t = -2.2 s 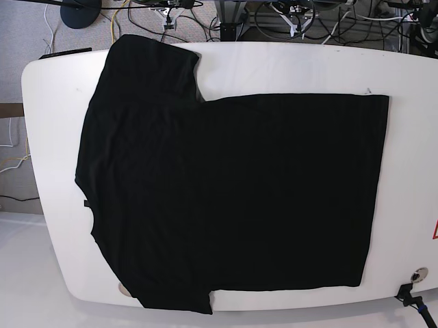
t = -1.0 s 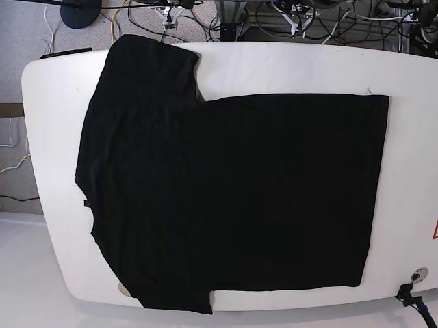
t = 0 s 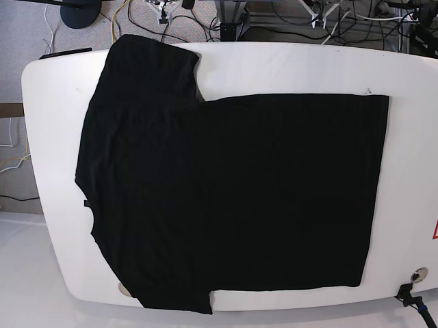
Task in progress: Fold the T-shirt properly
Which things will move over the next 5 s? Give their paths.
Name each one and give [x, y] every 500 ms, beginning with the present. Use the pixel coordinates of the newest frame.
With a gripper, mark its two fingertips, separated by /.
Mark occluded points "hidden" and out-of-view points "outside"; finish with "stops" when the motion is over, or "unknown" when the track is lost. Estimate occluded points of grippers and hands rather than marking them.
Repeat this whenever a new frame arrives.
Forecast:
robot's left gripper: [313, 6]/[313, 6] [319, 5]/[308, 4] outside outside outside [381, 53]/[361, 53] [391, 97]/[374, 99] [414, 117]/[398, 121] [412, 118]/[396, 121] [413, 118]/[397, 121] [415, 112]/[398, 117]
robot's right gripper: outside outside outside outside outside [172, 36]/[148, 37] [123, 92]/[106, 86] [105, 86]/[96, 76] [126, 74]/[117, 65] [140, 67]/[133, 61] [141, 63]/[140, 63]

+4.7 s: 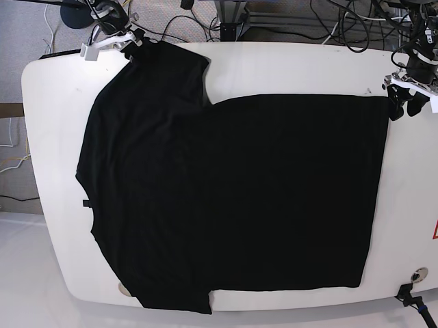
black T-shirt: [224, 185] [225, 186] [225, 186] [225, 186] [225, 185] [234, 170] [241, 160] [243, 174] [245, 186] [246, 191] [247, 197]
robot's left gripper: [413, 118]/[397, 121] [416, 113]/[397, 117] [398, 108]/[381, 114] [380, 113]/[373, 115] [379, 105]/[378, 106] [389, 70]/[389, 70] [391, 111]/[390, 111] [397, 140]/[397, 140] [397, 145]/[396, 145] [402, 157]/[402, 157] [408, 170]/[408, 170]
robot's right gripper: [142, 66]/[138, 63] [141, 64]/[141, 64] [142, 65]/[141, 64] [142, 65]/[141, 65] [143, 70]/[142, 70] [146, 37]/[146, 37] [144, 84]/[143, 84] [145, 147]/[144, 147] [142, 185]/[142, 184] [137, 200]/[137, 199] [137, 224]/[130, 214]

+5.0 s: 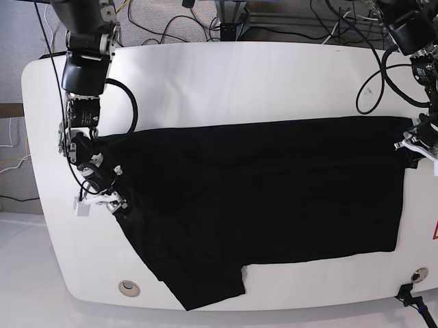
black T-shirt: [247, 197] [248, 196] [248, 195] [248, 195] [247, 195] [247, 195] [249, 192] [248, 173] [245, 140] [249, 128] [249, 128]
robot's left gripper: [408, 170]/[408, 170] outside/[424, 169] [430, 152]/[413, 152] [427, 145]/[410, 145] [424, 137]/[408, 139] [412, 124]/[393, 127] [406, 131]/[403, 132] [403, 108]/[402, 108] [399, 78]/[398, 78] [416, 69]/[407, 69] outside/[425, 109]
robot's right gripper: [137, 224]/[130, 214] [123, 194]/[99, 189] [111, 160]/[84, 161] [114, 154]/[100, 153] [111, 153]/[108, 153] [112, 154]/[109, 153] [113, 151]/[111, 150] [119, 112]/[116, 112] [112, 69]/[110, 69] [113, 63]/[110, 63] [121, 87]/[93, 88]

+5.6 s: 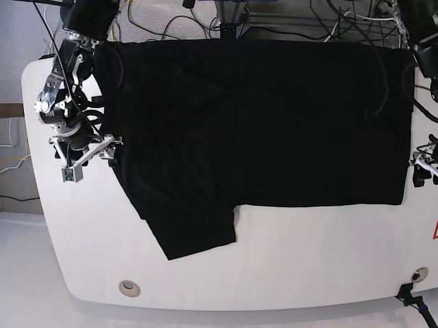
black T-shirt: [249, 128] [249, 128] [249, 128] [249, 128] [249, 128] [249, 128] [251, 128] [256, 119] [260, 109] [263, 102] [263, 95]
robot's left gripper: outside/[422, 195] [426, 188]/[411, 193] [401, 190]/[386, 195] [391, 193]/[390, 193] [391, 192]/[391, 193] [392, 192]/[391, 192] [399, 205]/[398, 205] [409, 187]/[408, 187] [417, 174]/[416, 174] [428, 166]/[427, 166] [423, 144]/[422, 143]
robot's right gripper: [117, 173]/[90, 171] [132, 184]/[107, 181] [124, 184]/[99, 182] [129, 233]/[107, 225] [139, 221]/[118, 212] [153, 218]/[144, 214] [154, 214]/[153, 214] [144, 195]/[143, 195] [146, 158]/[145, 158] [144, 151]/[143, 151] [149, 122]/[148, 123]

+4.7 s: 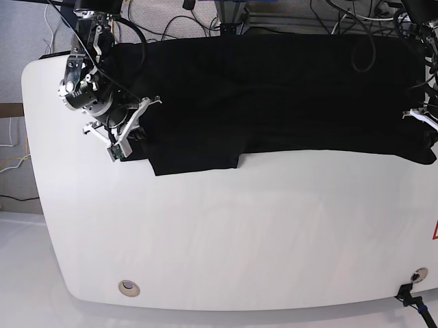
black T-shirt: [264, 99] [262, 92] [257, 86] [257, 86] [257, 86] [255, 92] [251, 106] [247, 120] [246, 122] [249, 120] [253, 114]
robot's left gripper: [429, 149]/[428, 149] [419, 128]/[418, 128] [429, 113]/[417, 111] outside/[428, 148] [410, 103]/[410, 103] [386, 103]/[386, 103] [378, 137]/[378, 137] [421, 169]/[403, 165] [401, 167]/[384, 164] [403, 163]/[403, 163] [421, 122]/[420, 122]
robot's right gripper: [146, 138]/[145, 138] [149, 119]/[148, 119] [148, 111]/[128, 117] [158, 138]/[138, 148] [191, 109]/[190, 109] [191, 106]/[190, 106] [163, 135]/[163, 136] [163, 136]/[162, 137] [163, 135]/[163, 135] [163, 135]/[162, 135] [170, 134]/[169, 135]

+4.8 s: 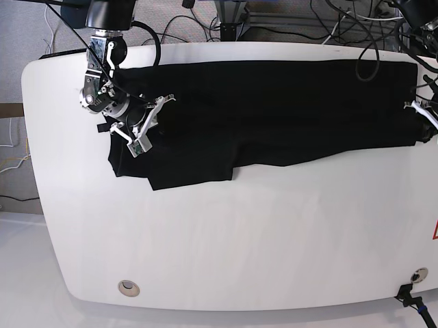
black T-shirt: [253, 115] [254, 111] [252, 109] [249, 111] [247, 118] [245, 131] [245, 131] [245, 131] [245, 131] [244, 128] [244, 126]
robot's left gripper: [426, 139]/[425, 139] [402, 105]/[401, 105] [436, 126]/[422, 122] [386, 130]/[372, 125] [384, 144]/[371, 139] [377, 165]/[364, 161] [382, 177]/[369, 172] [381, 175]/[368, 170] [381, 174]/[368, 169] [378, 170]/[365, 165] [378, 170]/[365, 165]
robot's right gripper: [167, 135]/[166, 135] [172, 135]/[172, 135] [172, 135]/[172, 135] [172, 151]/[171, 152] [177, 162]/[172, 163] [170, 171]/[167, 171] [154, 208]/[135, 208] [146, 202]/[128, 199] [155, 197]/[154, 197] [164, 195]/[163, 195] [178, 128]/[177, 128]

